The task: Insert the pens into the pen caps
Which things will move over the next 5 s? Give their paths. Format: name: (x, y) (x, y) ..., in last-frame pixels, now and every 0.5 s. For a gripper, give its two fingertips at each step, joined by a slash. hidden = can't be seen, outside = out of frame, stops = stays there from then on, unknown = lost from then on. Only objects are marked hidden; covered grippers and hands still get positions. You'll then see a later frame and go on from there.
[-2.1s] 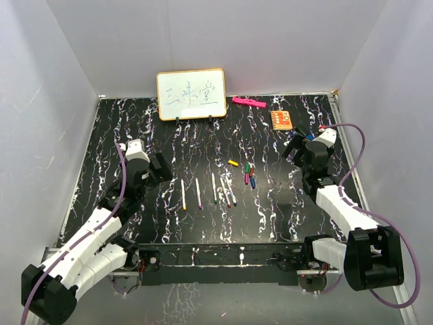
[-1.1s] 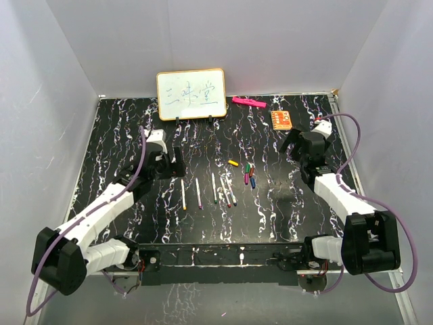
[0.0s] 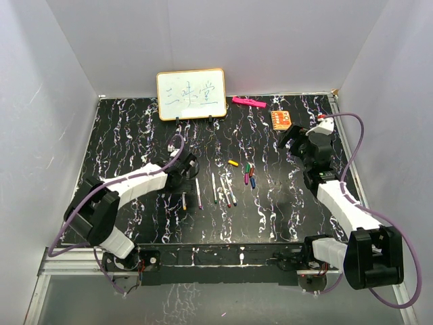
left gripper: (189, 191)/(178, 186) (190, 192)/(176, 191) (190, 193)/(175, 192) (186, 195)/(178, 195) (184, 196)/(179, 196) (183, 196)/(179, 195) (183, 198)/(180, 196) (182, 198)/(181, 195) (183, 196)/(182, 192) (186, 194)/(184, 192) (187, 195)/(186, 192)
right gripper: (278, 146)/(293, 156) (278, 148)/(293, 157) (278, 149)/(293, 158) (280, 149)/(294, 158) (281, 148)/(295, 157) (278, 149)/(292, 157) (260, 151)/(273, 156) (243, 154)/(254, 157) (232, 160)/(241, 163) (230, 163)/(238, 166) (230, 164)/(237, 166)

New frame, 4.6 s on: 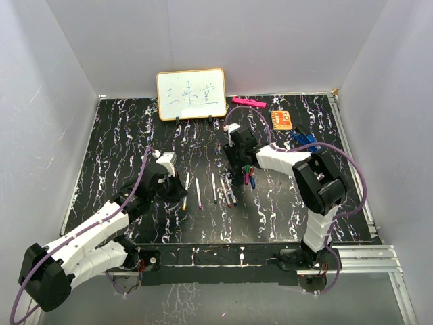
white pen with yellow end: (186, 191) (186, 192) (186, 193) (186, 193) (186, 193) (186, 193) (191, 186) (201, 178) (208, 177) (215, 175) (218, 174)
yellow pen cap: hidden hidden hidden hidden hidden hidden hidden (225, 142) (222, 144) (220, 146) (218, 147)
left gripper: (187, 194)/(185, 192) (187, 195)/(186, 193) (187, 196)/(186, 193) (187, 196)/(186, 193) (187, 196)/(186, 193) (187, 196)/(186, 193) (192, 190)/(191, 187) (202, 182)/(201, 179) (209, 181)/(208, 178) (216, 179)/(215, 177) (219, 179)/(219, 176)
right gripper: (230, 164)/(237, 166) (230, 164)/(237, 166) (231, 165)/(236, 167) (230, 164)/(234, 166) (227, 162)/(231, 165) (226, 162)/(230, 164) (226, 152)/(228, 155) (224, 141)/(225, 144) (222, 142)/(222, 146) (220, 144)/(220, 147) (218, 145)/(218, 149)

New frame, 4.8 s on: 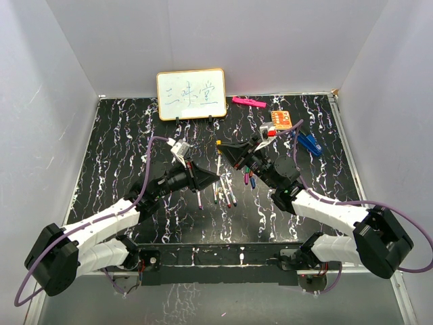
white pen with yellow end: (219, 174) (218, 174) (217, 174) (216, 173) (214, 172) (211, 173) (207, 175) (203, 176) (200, 178) (193, 169) (186, 171)
yellow pen cap: (219, 147) (217, 148) (216, 149) (215, 150) (213, 153) (209, 155) (205, 157) (201, 160) (198, 162) (191, 155) (183, 157)
left gripper: (219, 179)/(219, 176) (219, 178)/(219, 175) (218, 177)/(218, 175) (217, 177)/(217, 174) (216, 176)/(216, 173) (212, 177)/(212, 174) (209, 178)/(208, 176) (205, 180)/(204, 177) (201, 181)/(201, 178) (194, 174)/(194, 171) (188, 176)/(186, 173)
right gripper: (219, 145)/(219, 148) (217, 146)/(217, 149) (215, 147)/(216, 150) (214, 148)/(214, 151) (211, 151)/(212, 154) (208, 154)/(208, 156) (204, 156)/(204, 159) (200, 158)/(200, 161) (196, 162)/(197, 164) (191, 163)/(196, 159) (205, 167)/(205, 150)

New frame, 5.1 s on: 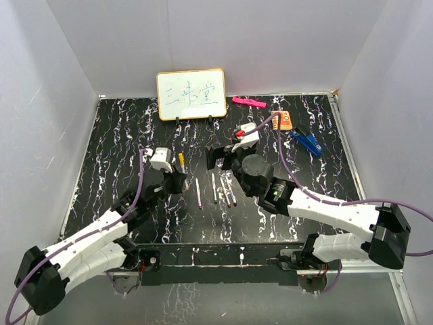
white pen with yellow end: (184, 173) (176, 174) (169, 173) (170, 168) (171, 167) hidden (171, 167) stops
yellow pen cap: (181, 158) hidden hidden hidden hidden hidden (173, 154) stops
left gripper: (186, 177)/(184, 175) (178, 176)/(175, 174) (172, 173)/(167, 173) (174, 169)/(167, 169) (174, 168)/(167, 162) (182, 174)/(180, 156) (197, 188)/(192, 176) (202, 194)/(193, 190) (203, 194)/(193, 193) (201, 193)/(194, 193) (198, 194)/(194, 193)
right gripper: (208, 169)/(207, 149) (214, 171)/(222, 163) (220, 173)/(235, 175) (223, 172)/(237, 175) (223, 173)/(238, 176) (225, 174)/(240, 177) (230, 174)/(245, 177) (235, 174)/(249, 177) (236, 174)/(251, 178) stops

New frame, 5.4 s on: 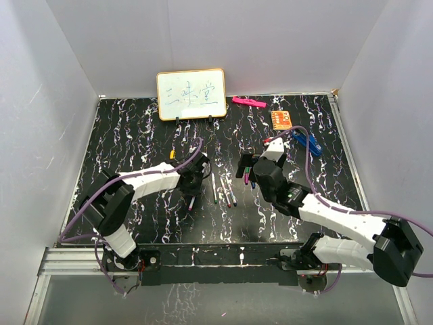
white pen with purple end: (194, 196) (194, 201) (194, 206) (194, 207) (194, 207) (193, 207) (193, 207) (193, 208) (193, 208) (204, 196) (216, 190)
purple pen cap: (246, 179) (246, 179) (246, 179) hidden hidden hidden hidden hidden hidden hidden (221, 155)
left gripper: (197, 196)/(192, 194) (197, 199)/(193, 197) (196, 203)/(195, 200) (196, 203)/(195, 201) (196, 204)/(194, 201) (195, 204)/(194, 202) (195, 205)/(194, 202) (195, 205)/(194, 202) (195, 206)/(194, 203) (204, 198)/(204, 194) (217, 191)/(217, 188)
right gripper: (237, 177)/(252, 181) (239, 179)/(251, 182) (241, 180)/(251, 183) (241, 181)/(250, 183) (241, 182)/(249, 183) (241, 182)/(249, 183) (242, 182)/(247, 183) (242, 182)/(246, 183) (241, 181)/(245, 183) (239, 171)/(241, 173) (226, 159)/(227, 162)

